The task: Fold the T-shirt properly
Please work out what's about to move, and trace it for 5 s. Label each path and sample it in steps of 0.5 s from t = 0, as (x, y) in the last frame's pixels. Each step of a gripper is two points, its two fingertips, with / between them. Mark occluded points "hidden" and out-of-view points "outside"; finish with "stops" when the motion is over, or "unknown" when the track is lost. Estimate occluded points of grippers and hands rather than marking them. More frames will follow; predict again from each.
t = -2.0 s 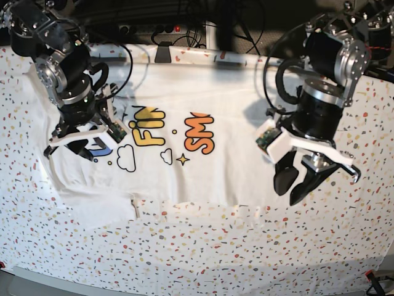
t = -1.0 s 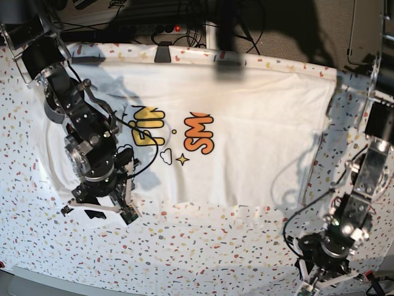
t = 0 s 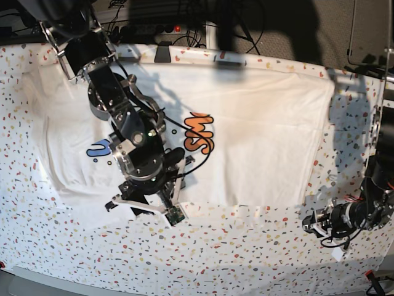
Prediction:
robot's left gripper: (313, 224)/(305, 226) (313, 206)/(305, 208) (302, 201)/(294, 202) (307, 201)/(299, 201) (292, 199)/(285, 199) (291, 202)/(286, 202) (293, 198)/(292, 198) (296, 208)/(295, 208) stops
robot's right gripper: (170, 207)/(156, 216) (171, 177)/(157, 187) (176, 182)/(162, 192) (177, 167)/(163, 176) (176, 166)/(162, 175) (176, 165)/(162, 175) (176, 166)/(162, 175) (139, 196)/(123, 200) (75, 208)/(63, 208) (71, 199)/(54, 198) (73, 193)/(58, 191)

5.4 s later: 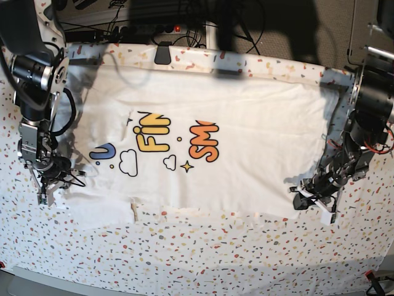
white printed T-shirt: (178, 141) (179, 143) (179, 143) (179, 142) (179, 140) (180, 134) (183, 123) (183, 117) (187, 115) stops
robot's left gripper: (296, 207)/(295, 207) (297, 211)/(296, 211) (296, 207)/(295, 207) (289, 203)/(289, 203) (292, 191)/(292, 191) (313, 189)/(312, 189) (316, 178)/(316, 178) (315, 164)/(315, 164) (316, 162)/(315, 162) (324, 150)/(315, 147) (320, 167)/(311, 164)
robot's right gripper: (71, 186)/(70, 186) (72, 187)/(71, 186) (76, 194)/(75, 194) (73, 185)/(72, 186) (71, 193)/(70, 194) (72, 172)/(71, 173) (46, 162)/(45, 163) (46, 154)/(45, 154) (62, 148)/(49, 153) stops

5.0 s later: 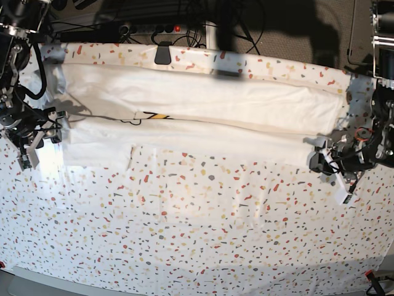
robot's left gripper: (320, 167)/(311, 164) (321, 177)/(311, 174) (319, 175)/(309, 170) (318, 170)/(308, 165) (317, 168)/(307, 163) (312, 166)/(311, 166) (312, 166)/(311, 166) (312, 166)/(311, 166) (312, 166)/(312, 165) (312, 165)/(312, 165) (307, 170)/(306, 169)
robot's right gripper: (63, 148)/(48, 154) (63, 148)/(48, 154) (62, 143)/(47, 149) (62, 143)/(47, 149) (62, 143)/(47, 149) (64, 145)/(49, 151) (56, 187)/(42, 188) (74, 167)/(60, 166) (97, 168)/(86, 169) (97, 166)/(96, 166) (98, 197)/(97, 197)

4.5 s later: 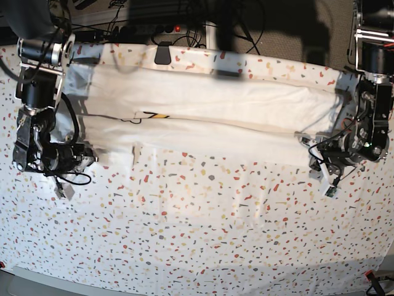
robot's left gripper: (312, 165)/(312, 165) (307, 170)/(306, 169) (314, 165)/(313, 164) (327, 157)/(326, 157) (325, 148)/(324, 147) (336, 141)/(326, 136) (352, 125)/(342, 120) (383, 133)/(373, 129) (368, 140)/(357, 137) stops
robot's right gripper: (97, 166)/(96, 166) (98, 197)/(97, 197) (102, 150)/(101, 151) (80, 110)/(80, 111) (70, 96)/(69, 97) (70, 96)/(69, 97) (69, 96)/(69, 96) (70, 97)/(69, 98) (68, 129)/(67, 129) (72, 142)/(71, 142) (102, 85)/(101, 85)

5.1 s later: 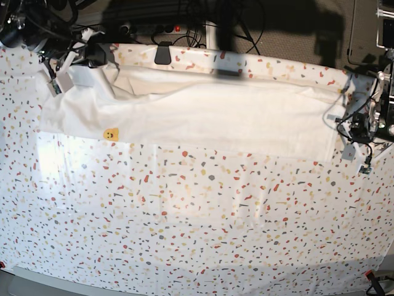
robot's left gripper: (366, 140)/(355, 137) (366, 140)/(355, 137) (366, 140)/(355, 137) (366, 140)/(355, 137) (366, 140)/(355, 137) (366, 140)/(355, 137) (366, 140)/(355, 137) (359, 143)/(349, 139) (358, 149)/(347, 145) (348, 172)/(337, 167) (350, 171)/(339, 167)
robot's right gripper: (104, 74)/(103, 75) (99, 50)/(98, 51) (73, 101)/(72, 102) (57, 117)/(57, 117) (77, 116)/(76, 117) (101, 119)/(100, 120) (90, 117)/(90, 118) (94, 113)/(83, 121) (79, 140)/(61, 147) (117, 112)/(99, 124) (91, 43)/(73, 56)

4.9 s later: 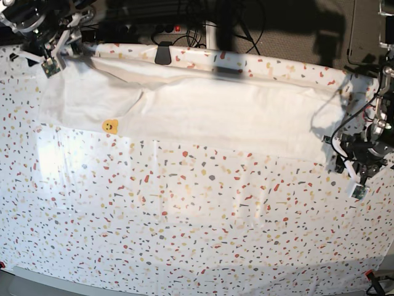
white printed T-shirt: (187, 107) (187, 107) (187, 107) (187, 107) (183, 108) (164, 107) (154, 107) (150, 107) (147, 106) (145, 105) (145, 103)
robot's left gripper: (349, 173)/(337, 168) (342, 134)/(329, 130) (329, 124)/(320, 124) (322, 120)/(321, 120) (312, 132)/(311, 132) (261, 123)/(260, 122) (213, 120)/(212, 119) (203, 116)/(202, 116) (190, 119)/(187, 118) (177, 121)/(173, 118) (182, 125)/(171, 117)
robot's right gripper: (89, 61)/(70, 74) (95, 28)/(78, 43) (97, 29)/(79, 44) (97, 29)/(79, 43) (97, 39)/(79, 53) stops

